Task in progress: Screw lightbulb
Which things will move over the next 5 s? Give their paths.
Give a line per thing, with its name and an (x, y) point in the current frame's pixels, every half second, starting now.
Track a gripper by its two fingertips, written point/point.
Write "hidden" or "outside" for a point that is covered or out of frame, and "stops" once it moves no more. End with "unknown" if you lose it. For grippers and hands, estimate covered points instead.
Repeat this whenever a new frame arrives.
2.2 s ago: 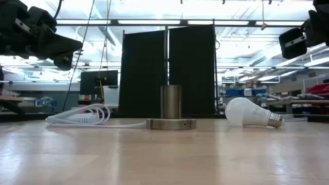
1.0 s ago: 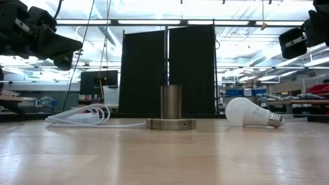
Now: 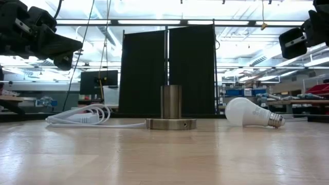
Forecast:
robot's left gripper: (81, 45)/(80, 44) (81, 45)/(80, 44) (81, 45)/(80, 44) (82, 44)/(81, 43) (86, 34)/(85, 33) (96, 26)/(96, 25) (104, 24)/(103, 23) (107, 31)/(107, 30) (111, 36)/(111, 33) stops
robot's right gripper: (321, 9)/(314, 13) (321, 9)/(314, 13) (320, 3)/(313, 7) outside (271, 7)/(269, 10) outside outside (232, 29)/(232, 31) (249, 65)/(247, 71) (253, 90)/(254, 94) (258, 119)/(257, 116)

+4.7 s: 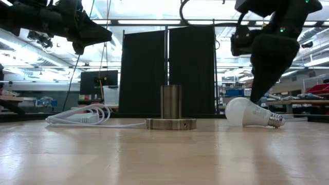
white lightbulb: (251, 113) (250, 113) (237, 112) (234, 111) (212, 87) (178, 39) (168, 34) (167, 46) (167, 59) (168, 62) (168, 65)
robot's left gripper: (111, 37)/(112, 33) (111, 38)/(112, 33) (111, 39)/(111, 35) (111, 39)/(111, 35) (111, 39)/(111, 35) (114, 38)/(113, 32) (132, 21)/(131, 15) (144, 28)/(145, 23) (156, 34)/(156, 28) (158, 41)/(159, 36) (158, 43)/(159, 38)
robot's right gripper: (255, 101)/(255, 103) (258, 124)/(257, 120) (248, 121)/(248, 119) (247, 121)/(247, 118) (223, 103)/(225, 102) (177, 32)/(179, 39) (158, 39)/(161, 45) (168, 61)/(170, 65) (165, 72)/(168, 76) (165, 74)/(168, 77) (165, 77)/(169, 80)

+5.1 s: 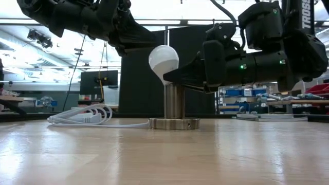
white lightbulb: (167, 66) (166, 67) (165, 67) (161, 68) (141, 88) (121, 108) (120, 112) (117, 112) (118, 112) (117, 112) (117, 102)
robot's left gripper: (158, 43)/(159, 38) (159, 43)/(159, 39) (154, 53)/(155, 49) (151, 48)/(151, 43) (150, 47)/(151, 43) (126, 27)/(126, 23) (126, 21)/(125, 16) (114, 12)/(115, 8) (103, 12)/(104, 8) (97, 13)/(99, 10) (97, 13)/(99, 11)
robot's right gripper: (165, 77)/(169, 80) (165, 80)/(169, 82) (164, 81)/(169, 82) (165, 82)/(169, 82) (165, 82)/(169, 83) (163, 58)/(169, 59) (135, 53)/(141, 58) (125, 81)/(135, 85) (117, 100)/(127, 101) (122, 113)/(132, 112) (125, 123)/(131, 121)

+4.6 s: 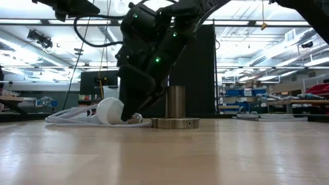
white lightbulb: (117, 112) (117, 99) (118, 86) (137, 21) (161, 36) (167, 45) (167, 57) (167, 63) (168, 64) (170, 63) (171, 67)
robot's left gripper: (97, 13)/(99, 10) (97, 13)/(99, 10) (98, 13)/(100, 10) (117, 8)/(117, 3) (133, 10)/(134, 5) (156, 20)/(157, 16) (163, 28)/(164, 24) (165, 34)/(165, 29) (162, 43)/(163, 39) (167, 46)/(168, 42) (166, 49)/(167, 45)
robot's right gripper: (124, 116)/(133, 115) (125, 122)/(130, 121) (126, 93)/(130, 93) (145, 32)/(148, 36) (165, 49)/(168, 54) (170, 58)/(173, 62) (164, 75)/(168, 78) (165, 79)/(169, 81) stops

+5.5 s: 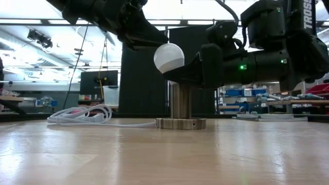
white lightbulb: (172, 64) (173, 56) (175, 55) (176, 55) (177, 57) (180, 61) (181, 64) (182, 63) (186, 61) (188, 59) (188, 58)
metal lamp base with socket: (181, 110) (181, 110) (181, 110) (181, 110) (181, 110) (183, 110) (184, 110) (187, 110) (192, 110) stops
robot's left gripper: (168, 45)/(169, 41) (172, 36)/(173, 31) (176, 26)/(176, 20) (175, 27)/(176, 21) (174, 34)/(173, 29) (183, 41)/(183, 36) (183, 43)/(183, 39) (183, 43)/(183, 39) (185, 39)/(185, 35) (188, 35)/(188, 31) (188, 35)/(188, 31)
robot's right gripper: (165, 75)/(169, 76) (166, 66)/(169, 68) (172, 61)/(176, 64) (171, 65)/(174, 69) (170, 69)/(173, 72) (170, 75)/(173, 77) (169, 73)/(172, 75) (171, 66)/(176, 69) (178, 71)/(181, 73) stops

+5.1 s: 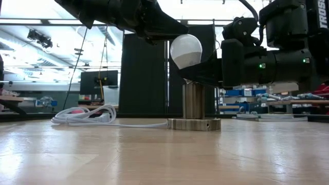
white lightbulb: (188, 58) (188, 57) (189, 44) (206, 50) (210, 56) (195, 60) (183, 58) (177, 48) (179, 56) (182, 64) (186, 65)
metal lamp base with socket: (194, 109) (194, 109) (194, 109) (194, 109) (191, 110) (186, 110) (181, 110) (179, 110) (181, 110) (182, 110) (184, 110)
robot's left gripper: (188, 35)/(188, 31) (189, 32)/(189, 27) (177, 17)/(177, 11) (163, 60)/(162, 54) (174, 92)/(175, 88) (174, 96)/(175, 93) (168, 101)/(169, 98) (164, 82)/(165, 78) (164, 64)/(165, 61) (165, 64)/(166, 60) (167, 61)/(167, 57)
robot's right gripper: (179, 72)/(181, 74) (179, 73)/(181, 74) (179, 55)/(181, 58) (204, 58)/(205, 63) (205, 75)/(208, 79) (190, 74)/(193, 77) (175, 75)/(178, 78) (172, 61)/(175, 65) (169, 73)/(171, 77) (169, 79)/(172, 81) (169, 76)/(170, 80)

